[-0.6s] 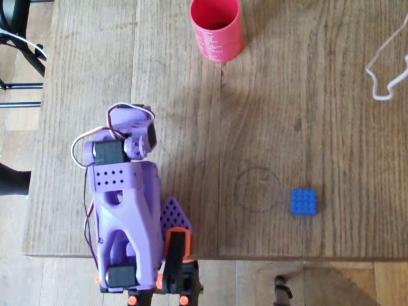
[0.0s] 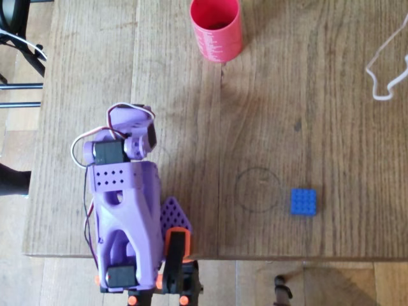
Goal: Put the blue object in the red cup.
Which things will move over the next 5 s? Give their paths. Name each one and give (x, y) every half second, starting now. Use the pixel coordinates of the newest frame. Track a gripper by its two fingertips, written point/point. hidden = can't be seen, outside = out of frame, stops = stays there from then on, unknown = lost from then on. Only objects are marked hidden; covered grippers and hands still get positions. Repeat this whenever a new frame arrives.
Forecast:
purple robot gripper: (136, 128)/(136, 121) (136, 128)/(136, 121) (136, 128)/(136, 121) (147, 114)/(147, 108) (174, 81)/(176, 74) (239, 107)/(244, 103) (291, 169)/(297, 168) (304, 185)/(312, 184) (293, 189)/(314, 187) (289, 195)/(336, 192) (289, 200)/(327, 198)

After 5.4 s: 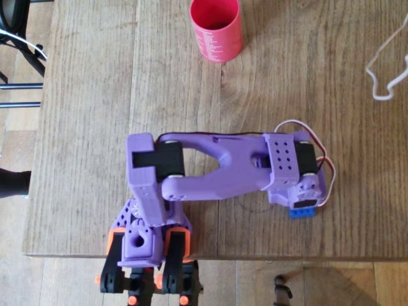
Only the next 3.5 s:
blue toy brick: (302, 205) (302, 87) (224, 14) hidden hidden (219, 29) stops
purple robot gripper: (289, 202)/(316, 201) (291, 94)/(314, 71) (215, 24)/(223, 0) outside outside outside outside (101, 23)/(98, 17)

